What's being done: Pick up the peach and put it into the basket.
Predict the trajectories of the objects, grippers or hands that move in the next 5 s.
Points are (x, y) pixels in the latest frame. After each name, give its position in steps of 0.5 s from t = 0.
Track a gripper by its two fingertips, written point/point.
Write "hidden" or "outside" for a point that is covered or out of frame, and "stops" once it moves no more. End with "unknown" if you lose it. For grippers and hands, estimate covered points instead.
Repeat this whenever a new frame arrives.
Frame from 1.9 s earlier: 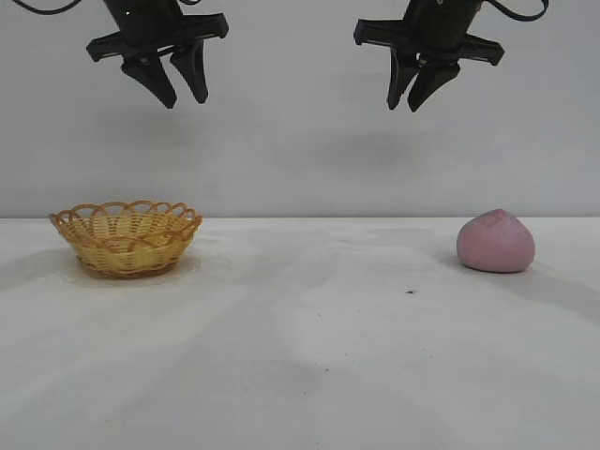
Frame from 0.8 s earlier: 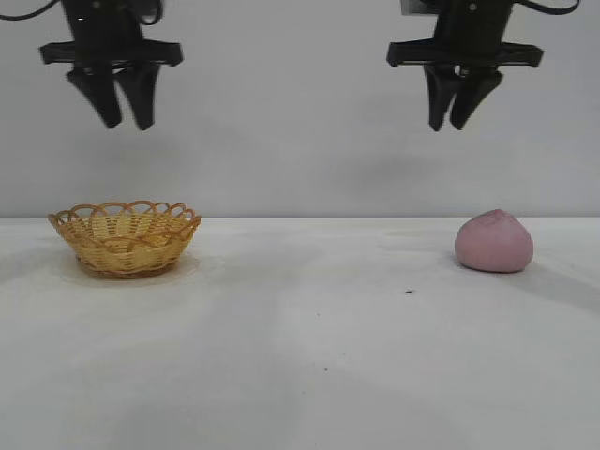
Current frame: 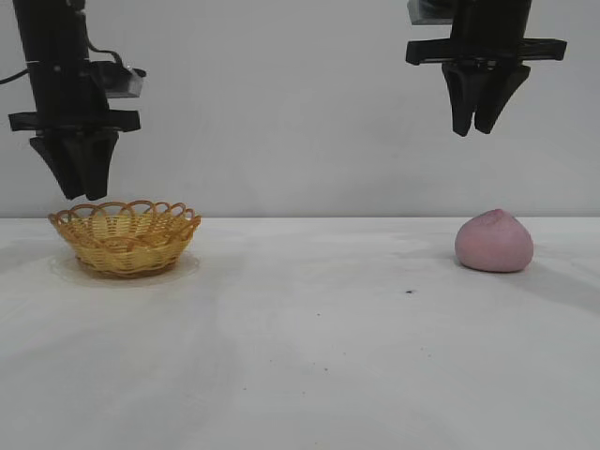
yellow wicker basket: (126, 238) (138, 240) (214, 237) (270, 227) (304, 238) (295, 247) stops
left gripper: (74, 198)/(97, 199) (87, 230)/(99, 229) (137, 232)/(154, 225) (177, 229)/(192, 219) (211, 253)/(218, 232) (162, 263)/(198, 236) (24, 197)/(36, 192) outside outside outside outside
right gripper: (460, 134)/(484, 132) (459, 134)/(481, 132) (463, 127)/(487, 125) (462, 118)/(485, 117) (457, 119)/(480, 118) (456, 119)/(480, 118) (451, 118)/(474, 118) (456, 147)/(481, 147) stops

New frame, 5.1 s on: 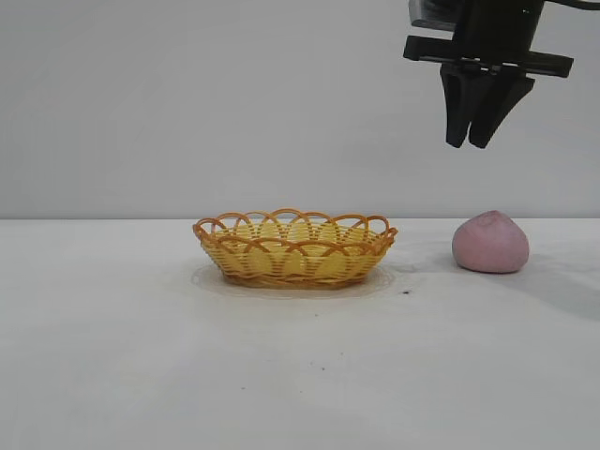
pink peach: (494, 243) (494, 243) (494, 243) (482, 212) (370, 173) (330, 191) (309, 220) (296, 236) stops
right gripper: (454, 146)/(478, 147) (459, 149)/(483, 149) (470, 206)/(493, 205) (470, 187)/(484, 186) (367, 148)/(379, 145) (342, 140)/(367, 139) (335, 139)/(378, 141) (332, 139)/(383, 142) outside outside outside

